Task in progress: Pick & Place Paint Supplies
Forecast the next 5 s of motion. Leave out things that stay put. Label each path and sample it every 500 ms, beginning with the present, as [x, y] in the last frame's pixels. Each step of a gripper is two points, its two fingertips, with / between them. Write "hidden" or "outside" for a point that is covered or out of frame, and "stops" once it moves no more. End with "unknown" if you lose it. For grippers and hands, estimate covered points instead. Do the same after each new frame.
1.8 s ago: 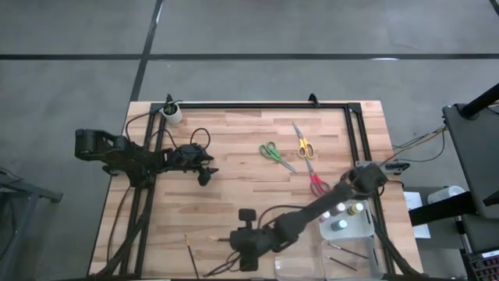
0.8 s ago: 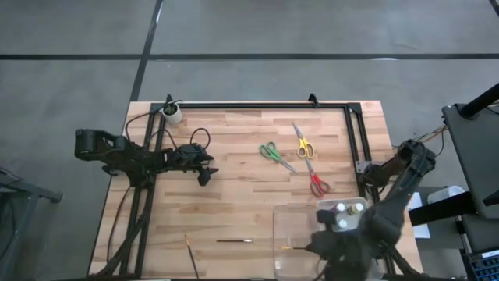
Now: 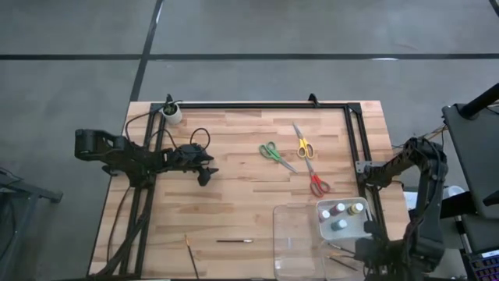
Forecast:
robot's right gripper: [356, 259]/[356, 258] [353, 256]/[353, 255] [349, 258]/[349, 257] [349, 258]/[349, 258] [349, 258]/[349, 257] [347, 262]/[348, 255] [349, 267]/[350, 260] [335, 263]/[334, 254] [317, 255]/[315, 246] [287, 255]/[284, 246] [256, 253]/[253, 245]

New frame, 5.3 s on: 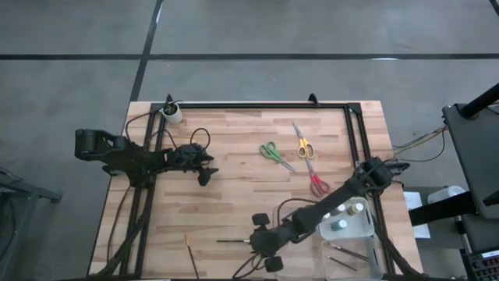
robot's right gripper: [251, 253]/[249, 245] [239, 249]/[238, 242] [250, 251]/[249, 244] [252, 254]/[250, 247] [239, 252]/[238, 245] [227, 248]/[226, 241] [226, 247]/[226, 240] [228, 246]/[228, 239] [229, 243]/[229, 242] [228, 243]/[228, 243] [225, 243]/[225, 243]

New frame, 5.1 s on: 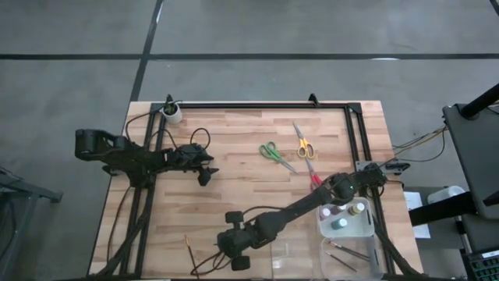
dark paintbrush with silver ferrule: [232, 242] [253, 248] [277, 254] [303, 259] [324, 263] [344, 267] [349, 262] [349, 258] [350, 256] [350, 254] [350, 251]
robot's right gripper: [224, 244]/[224, 244] [236, 252]/[236, 251] [274, 254]/[273, 254] [299, 261]/[299, 260] [319, 261]/[319, 261] [343, 269]/[343, 269] [348, 259]/[348, 258] [346, 256]/[346, 256] [343, 254]/[343, 254] [343, 260]/[342, 252] [337, 266]/[337, 257]

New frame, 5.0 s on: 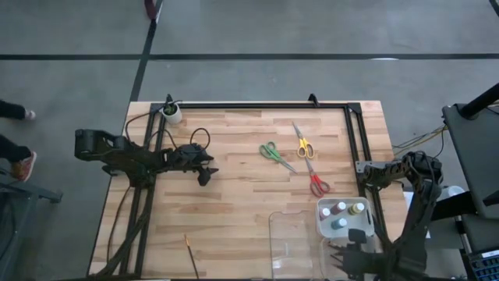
robot's left gripper: [214, 159]/[218, 170] [214, 159]/[218, 170] [214, 159]/[218, 170] [214, 159]/[218, 170] [214, 159]/[218, 170] [214, 159]/[218, 170] [214, 159]/[218, 170] [214, 159]/[218, 170] [214, 159]/[218, 170] [214, 161]/[220, 169] [222, 179]/[227, 184]
robot's right gripper: [335, 265]/[335, 256] [312, 252]/[312, 242] [291, 252]/[288, 244] [269, 259]/[262, 254] [245, 262]/[239, 255] [252, 241]/[247, 233] [278, 215]/[275, 206] stops

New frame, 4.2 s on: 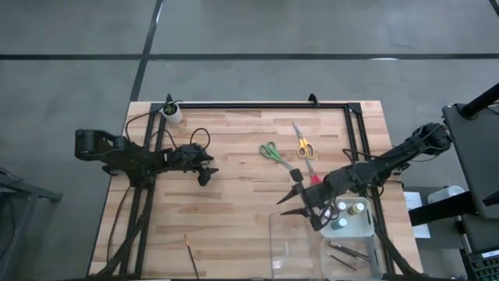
robot's left gripper: [214, 159]/[218, 170] [218, 170]/[224, 173] [209, 180]/[219, 185] [204, 203]/[217, 207] [197, 235]/[213, 236] [191, 258]/[208, 255] [188, 265]/[205, 261] [189, 267]/[206, 264] [184, 266]/[201, 261] [185, 261]/[201, 257] [185, 261]/[201, 257]

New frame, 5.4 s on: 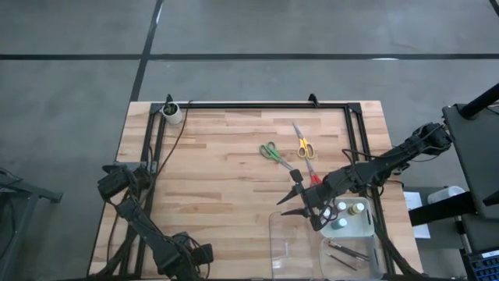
robot's left gripper: [188, 260]/[197, 258] [192, 259]/[194, 259] [193, 259]/[193, 259] [199, 258]/[199, 258] [204, 250]/[204, 250] [199, 256]/[201, 255] [192, 253]/[199, 252] [193, 252]/[198, 251] [196, 250]/[197, 250] stops

